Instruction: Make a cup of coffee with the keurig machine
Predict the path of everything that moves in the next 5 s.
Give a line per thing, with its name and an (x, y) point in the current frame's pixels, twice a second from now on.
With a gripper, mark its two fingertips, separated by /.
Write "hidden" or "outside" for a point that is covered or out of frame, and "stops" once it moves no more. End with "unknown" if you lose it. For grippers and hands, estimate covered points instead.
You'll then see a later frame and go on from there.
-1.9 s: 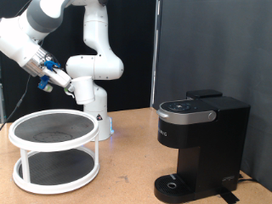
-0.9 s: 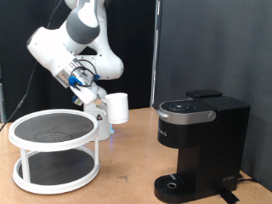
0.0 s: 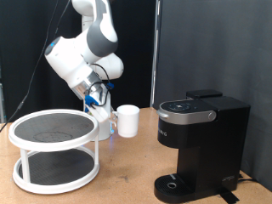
white mug: (127, 121) (130, 143) (136, 156) (147, 158) (157, 163) (164, 166) (169, 168) (168, 172) stops
gripper: (115, 118)/(115, 118) (118, 139)/(118, 139) (125, 151)/(125, 151) (135, 154)/(135, 154) (145, 158)/(145, 158) (152, 162)/(152, 162) (157, 164)/(157, 164) (157, 165)/(157, 165) (154, 162)/(155, 168) (135, 157)/(137, 169) (134, 154)/(136, 166)

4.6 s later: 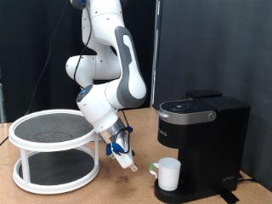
gripper: (133, 156)/(135, 167) (134, 152)/(137, 164) (137, 138)/(139, 147) (136, 117)/(137, 125) (130, 98)/(131, 103) (125, 82)/(124, 87) (126, 79)/(125, 83) (139, 67)/(142, 68) (151, 62)/(159, 64) (147, 67)/(157, 68) (156, 59)/(171, 60)

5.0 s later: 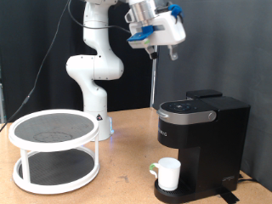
gripper: (156, 59)/(171, 60) (168, 59)/(184, 59) (175, 66)/(191, 67) (176, 80)/(190, 82) (179, 88)/(185, 89) (177, 99)/(178, 99) (177, 108)/(177, 108) (181, 107)/(181, 107) (180, 107)/(180, 107) (178, 106)/(178, 106) (177, 107)/(177, 107)

